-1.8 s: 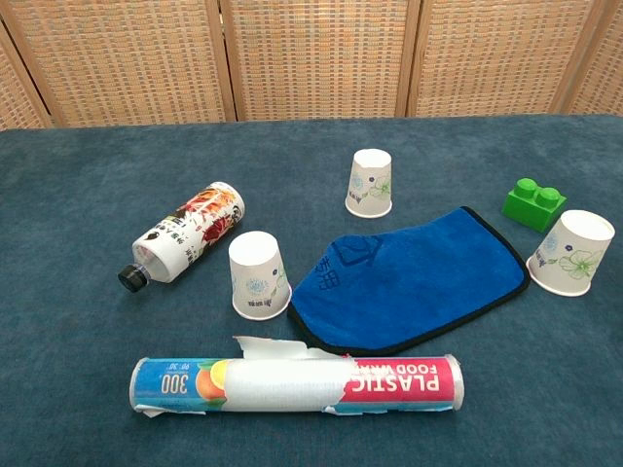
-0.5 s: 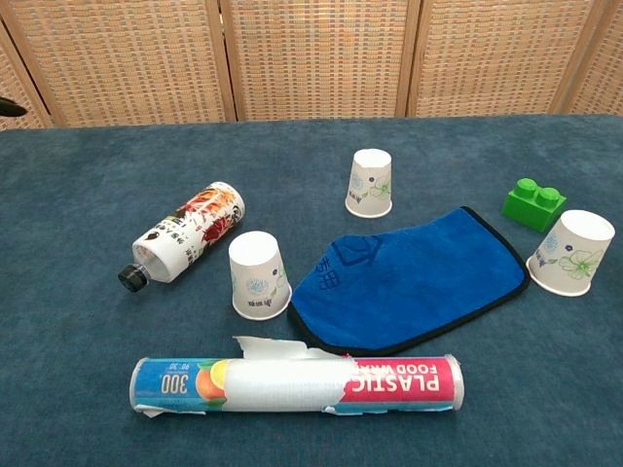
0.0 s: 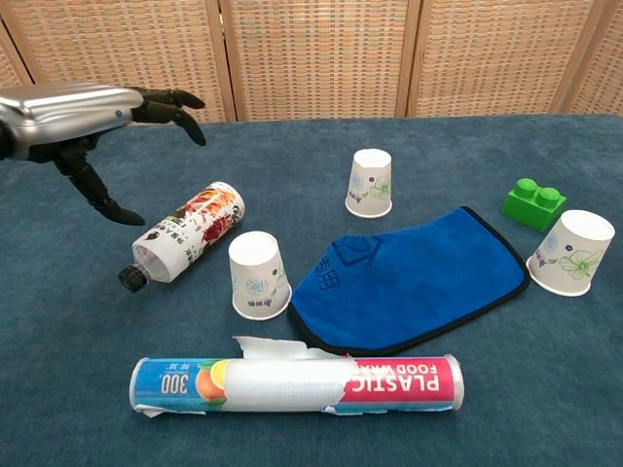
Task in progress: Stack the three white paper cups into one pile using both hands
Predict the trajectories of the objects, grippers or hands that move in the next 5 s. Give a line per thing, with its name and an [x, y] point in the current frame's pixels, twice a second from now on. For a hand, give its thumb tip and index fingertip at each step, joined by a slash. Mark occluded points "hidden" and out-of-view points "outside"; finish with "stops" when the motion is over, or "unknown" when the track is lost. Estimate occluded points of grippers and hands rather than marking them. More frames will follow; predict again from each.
white paper cup: [259, 276] [259, 276] [259, 276] [267, 259] [289, 227] [345, 174] [384, 140] [376, 132] [370, 138] [369, 164] [369, 180]
left robot hand: [144, 223]/[203, 144] [196, 253]/[262, 182] [239, 276]/[296, 215] [246, 261]/[288, 211] [270, 230]/[300, 188] [331, 176]/[356, 134] [374, 142]/[396, 101] [368, 134]/[389, 94] [363, 140]/[383, 101] [367, 145]/[399, 76] [289, 141]/[328, 34]

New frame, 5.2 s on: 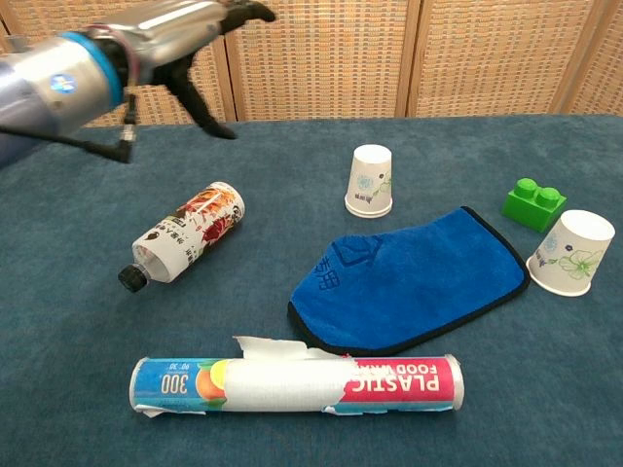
white paper cup: [570, 253] [570, 253] [570, 253] [570, 253] [570, 253] [571, 253] [573, 255] [560, 210] [506, 113] [426, 115] [391, 116]
right robot hand: outside outside outside [617, 242]/[571, 168] [621, 259]/[583, 193] [598, 262]/[563, 205] [590, 266]/[567, 218] [577, 221]/[555, 173] [523, 126]/[505, 74] [442, 126]/[425, 76] [406, 126]/[390, 78]

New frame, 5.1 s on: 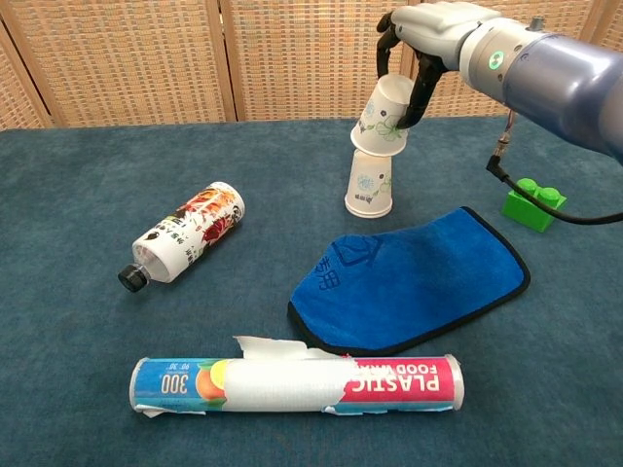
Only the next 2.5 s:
white paper cup: [385, 116] [376, 139] [372, 138] [371, 170] [371, 175] [371, 175]
right robot hand: [398, 126]/[384, 78] [387, 150]/[373, 104] [385, 148]/[369, 103] [399, 154]/[370, 92] [492, 187]/[449, 91] [598, 222]/[546, 105]

